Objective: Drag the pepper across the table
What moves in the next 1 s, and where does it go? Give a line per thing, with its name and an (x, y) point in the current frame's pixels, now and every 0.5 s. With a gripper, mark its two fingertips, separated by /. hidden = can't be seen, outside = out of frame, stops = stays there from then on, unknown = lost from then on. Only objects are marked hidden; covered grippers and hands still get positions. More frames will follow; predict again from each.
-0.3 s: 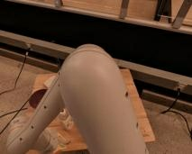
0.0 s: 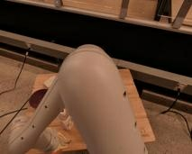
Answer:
robot gripper: (71, 141)/(67, 147) (70, 150)/(64, 152) (66, 152)/(59, 152)

